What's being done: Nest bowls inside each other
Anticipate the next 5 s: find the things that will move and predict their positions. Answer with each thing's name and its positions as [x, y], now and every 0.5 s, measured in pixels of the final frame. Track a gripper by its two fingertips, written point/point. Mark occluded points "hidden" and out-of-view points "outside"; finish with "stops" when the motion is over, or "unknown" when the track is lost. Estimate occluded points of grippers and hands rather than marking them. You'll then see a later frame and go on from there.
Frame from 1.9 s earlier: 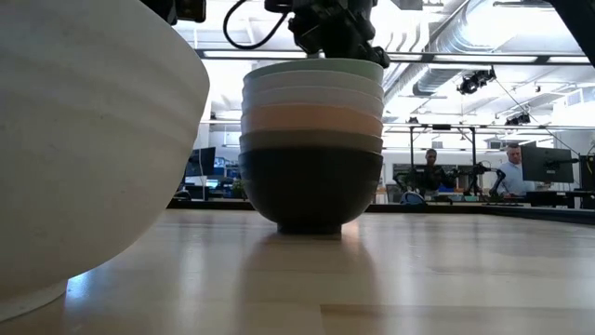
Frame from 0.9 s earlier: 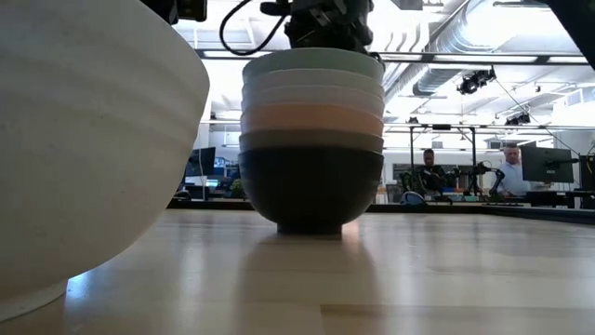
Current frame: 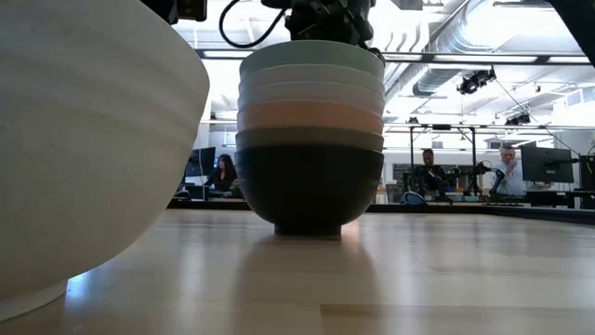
white bowl: [56, 144] [56, 144] [56, 144] [56, 144] [56, 144] [56, 144] [58, 144] [64, 140] [72, 134] [91, 94] [142, 16]
robot's left gripper: [178, 69]/[176, 53] [165, 64]/[160, 43] [130, 89]/[117, 61] [125, 92]/[112, 51] [111, 74]/[93, 24] [95, 134]/[73, 89] [107, 153]/[92, 122] [107, 145]/[101, 132] [104, 144]/[104, 144] [114, 138]/[114, 137] [152, 35]/[152, 35]
robot's right gripper: [336, 94]/[345, 102] [344, 63]/[352, 75] outside/[372, 1] outside outside outside outside outside outside outside outside

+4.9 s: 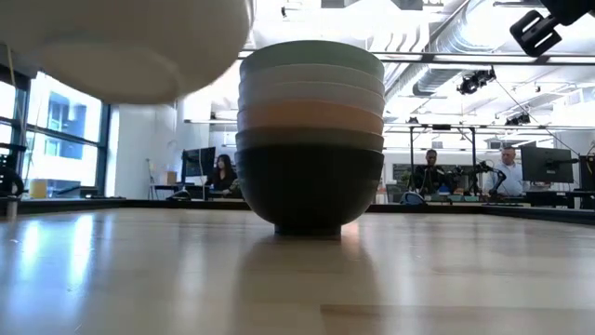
white bowl: [121, 20] [215, 3] [267, 9] [309, 19] [311, 39] [312, 60] [315, 67] [316, 70] [316, 70] [317, 68] [320, 59]
green bowl: [311, 93] [311, 93] [311, 93] [311, 93] [311, 93] [311, 93] [313, 92] [313, 92] [313, 92] [314, 90] [320, 82]
robot's left gripper: [151, 52]/[151, 52] outside [246, 19]/[246, 19] [293, 30]/[293, 30] [292, 52]/[292, 52] [289, 66]/[289, 66] [293, 75]/[293, 75] [294, 75]/[294, 75] [294, 75]/[294, 75] [295, 75]/[295, 75] [299, 84]/[299, 84]
robot's right gripper: outside outside/[545, 11] outside/[527, 21] outside/[522, 17] outside/[522, 16] outside/[521, 9] outside/[505, 12] [491, 42]/[477, 55] [466, 64]/[458, 72] [461, 81]/[454, 88] [461, 82]/[454, 89]

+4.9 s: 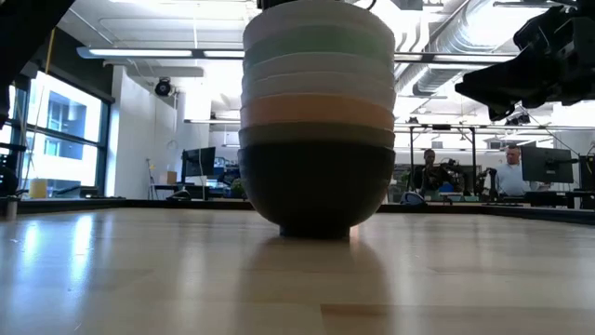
robot's left gripper: [296, 82]/[296, 82] [304, 87]/[304, 87] [300, 92]/[305, 86] [289, 57]/[296, 49] outside outside outside [230, 18]/[228, 9] [204, 44]/[205, 37] [194, 62]/[196, 55] [182, 77]/[182, 71]
robot's right gripper: [461, 82]/[454, 89] [461, 85]/[454, 92] [462, 86]/[455, 93] [462, 87]/[455, 94] [463, 85]/[455, 93] [465, 86]/[457, 96] [464, 76]/[456, 87] [462, 65]/[454, 77] stops

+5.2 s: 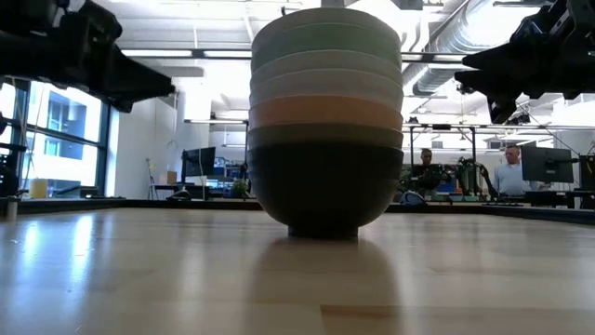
robot's left gripper: [175, 74]/[172, 67] [163, 77]/[158, 71] [160, 79]/[153, 74] [160, 70]/[155, 66] [161, 62]/[156, 56] [160, 68]/[155, 61] [159, 72]/[153, 65] [160, 72]/[155, 65] [156, 62]/[148, 55] stops
robot's right gripper: [460, 64]/[453, 76] [460, 65]/[453, 76] [461, 65]/[454, 74] [470, 40]/[461, 47] [474, 42]/[464, 49] [476, 56]/[464, 64] [475, 61]/[464, 70] [475, 67]/[464, 75] [475, 74]/[464, 81] stops

